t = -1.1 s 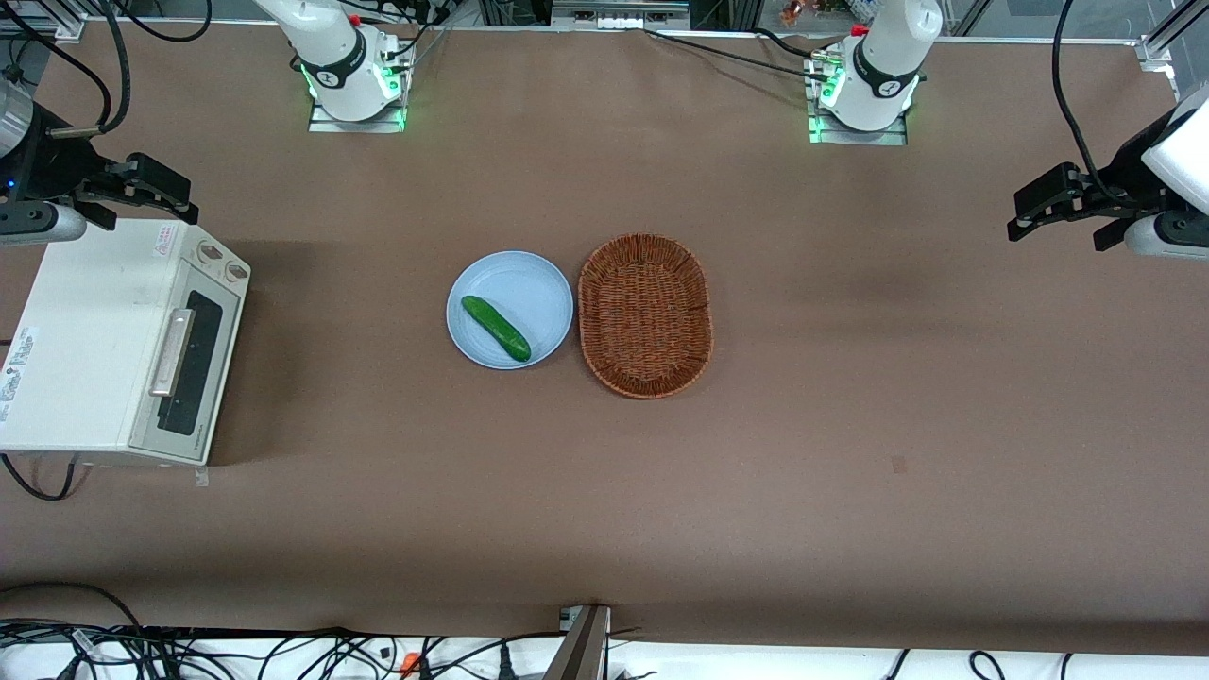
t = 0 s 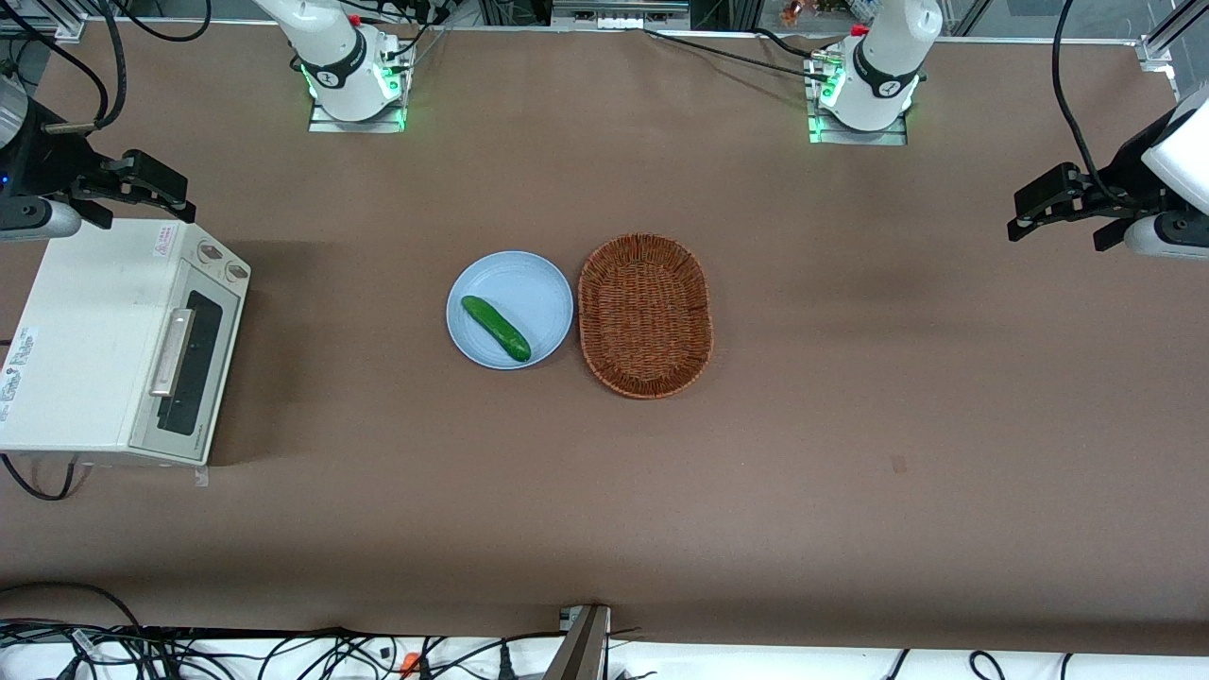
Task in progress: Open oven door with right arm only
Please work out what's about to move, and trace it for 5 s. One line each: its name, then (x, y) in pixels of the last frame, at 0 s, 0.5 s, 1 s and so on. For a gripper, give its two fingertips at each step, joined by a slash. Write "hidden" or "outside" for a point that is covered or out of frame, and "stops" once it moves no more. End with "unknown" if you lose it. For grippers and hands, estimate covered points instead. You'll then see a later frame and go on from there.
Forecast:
oven door with glass window: (189, 365) (189, 365) (189, 365) (189, 365) (189, 365) (189, 365) (189, 365) (191, 365) (228, 369) (261, 376) (268, 380)
gripper: (113, 222)/(188, 215) (114, 220)/(189, 214) (113, 222)/(188, 214) (135, 269)/(189, 264) (159, 309)/(168, 309) (166, 352)/(167, 352) (174, 362)/(175, 362) (177, 363)/(177, 363) (259, 383)/(260, 383) (306, 403)/(331, 412) (279, 392)/(331, 409)

